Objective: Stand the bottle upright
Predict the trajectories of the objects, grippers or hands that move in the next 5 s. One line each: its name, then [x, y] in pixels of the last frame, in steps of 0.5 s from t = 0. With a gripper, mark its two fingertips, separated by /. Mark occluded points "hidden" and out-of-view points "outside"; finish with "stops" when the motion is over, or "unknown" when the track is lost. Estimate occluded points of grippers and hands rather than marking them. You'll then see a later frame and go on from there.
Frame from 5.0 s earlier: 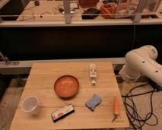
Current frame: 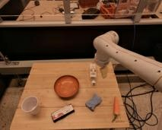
robot's right gripper: [104, 78]/[94, 64] [102, 77]/[92, 64] [101, 77]/[91, 64] [100, 77]/[90, 64] [100, 77]/[90, 64] [100, 78]/[89, 65] [99, 78]/[88, 66] [99, 80]/[88, 68] [99, 80]/[88, 70] [100, 81]/[88, 70] [100, 81]/[88, 71]

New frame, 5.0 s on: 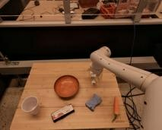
small white bottle: [93, 73] [94, 73] [94, 73] [95, 73] [95, 73] [96, 73] [96, 73] [97, 73] [97, 73] stops
robot's right gripper: [100, 81]/[88, 71] [100, 82]/[88, 73] [100, 82]/[88, 73] [100, 83]/[88, 73] [99, 82]/[90, 75] [98, 81]/[91, 75] [97, 78]/[93, 75] [98, 76]/[94, 73] [98, 75]/[95, 72] [103, 76]/[91, 70] [104, 76]/[90, 70]

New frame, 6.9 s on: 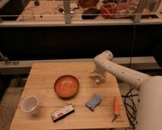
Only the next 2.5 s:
small white bottle: [98, 73] [97, 73] [96, 71] [96, 67] [99, 61] [97, 65]
robot's right gripper: [105, 78]/[91, 74] [101, 78]/[92, 76] [97, 76]/[94, 76] [96, 69]/[95, 68] [101, 61]/[100, 60] [97, 67]/[96, 66]

